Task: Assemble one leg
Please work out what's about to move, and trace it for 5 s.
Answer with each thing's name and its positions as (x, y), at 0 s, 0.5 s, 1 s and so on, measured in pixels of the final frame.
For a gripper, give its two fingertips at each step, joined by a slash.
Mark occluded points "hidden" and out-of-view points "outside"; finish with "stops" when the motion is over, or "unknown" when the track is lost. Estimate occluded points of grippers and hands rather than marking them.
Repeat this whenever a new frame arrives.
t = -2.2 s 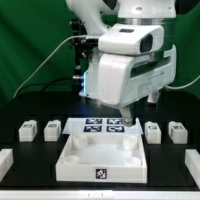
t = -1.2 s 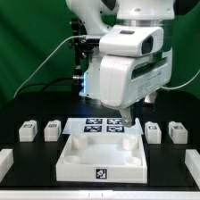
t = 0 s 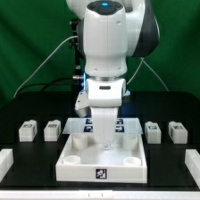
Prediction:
white square tabletop: (102, 158) (102, 159) (104, 159) (117, 163) (144, 169) (151, 172) stops
gripper: (106, 147)/(106, 134) (106, 141)/(106, 139) (105, 141)/(106, 140) (117, 145)/(117, 144) (145, 153)/(145, 151) (145, 157)/(144, 155) (145, 160)/(143, 153) (146, 165)/(142, 150) (146, 165)/(142, 150) (144, 138)/(154, 126) (166, 124)/(193, 119)

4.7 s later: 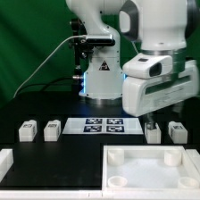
white table leg with tags: (178, 132) (178, 132) (178, 132) (178, 132) (178, 132) (178, 132) (181, 132) (181, 132) (176, 116) (177, 108) (178, 100)
gripper: (154, 129)/(174, 121) (166, 124)/(194, 120) (166, 123)/(193, 120) (168, 124)/(195, 122) (168, 127)/(195, 127) (168, 129)/(194, 129) (175, 129)/(187, 129) (175, 129)/(187, 129) (167, 109)/(180, 108) (166, 107)/(180, 105) (162, 97)/(178, 95)

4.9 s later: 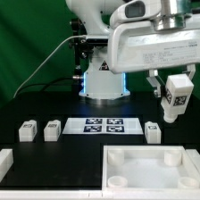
white table leg with tags: (177, 97) (182, 109) (190, 126) (194, 144) (189, 153) (190, 158) (190, 161) (187, 160) stops
gripper: (164, 96)/(181, 94) (156, 104)/(172, 103) (183, 125)/outside (184, 141)/outside (175, 150)/(192, 148) (178, 155)/(195, 153) (177, 159)/(195, 157) (179, 160)/(196, 157) (168, 163)/outside (168, 163)/outside (166, 141)/outside

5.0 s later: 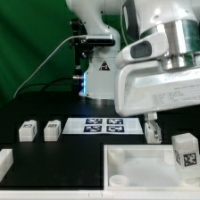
white table leg with tags: (187, 159) (187, 159) (190, 159) (190, 160) (190, 161) (190, 161) (190, 161) (191, 161) stops
gripper: (166, 141)/outside (169, 157)/outside (175, 158)/outside (181, 155)/(198, 154) (190, 156)/outside (190, 156)/outside (178, 147)/outside (180, 156)/outside (186, 156)/outside (182, 156)/(198, 160) (186, 154)/(190, 163)

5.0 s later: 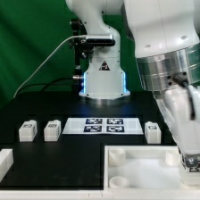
gripper: (186, 154)/(190, 163) (186, 153)/outside (179, 156)/outside (180, 158)/outside (179, 159)/outside (180, 156)/(197, 160) (178, 154)/(195, 158) (175, 152)/outside (172, 156)/outside (179, 155)/outside (183, 151)/outside

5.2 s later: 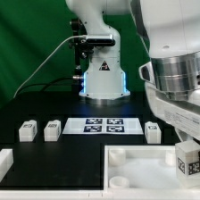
white square tabletop: (152, 172) (148, 171) (148, 171) (148, 171) (150, 171) (152, 171) stops
gripper: (191, 153)/outside (194, 154)/(198, 163) (186, 151)/outside (170, 156)/outside (182, 157)/outside (184, 157)/(198, 164) (190, 157)/(195, 167) (184, 152)/outside (171, 155)/outside (179, 161)/outside (183, 159)/(198, 164)

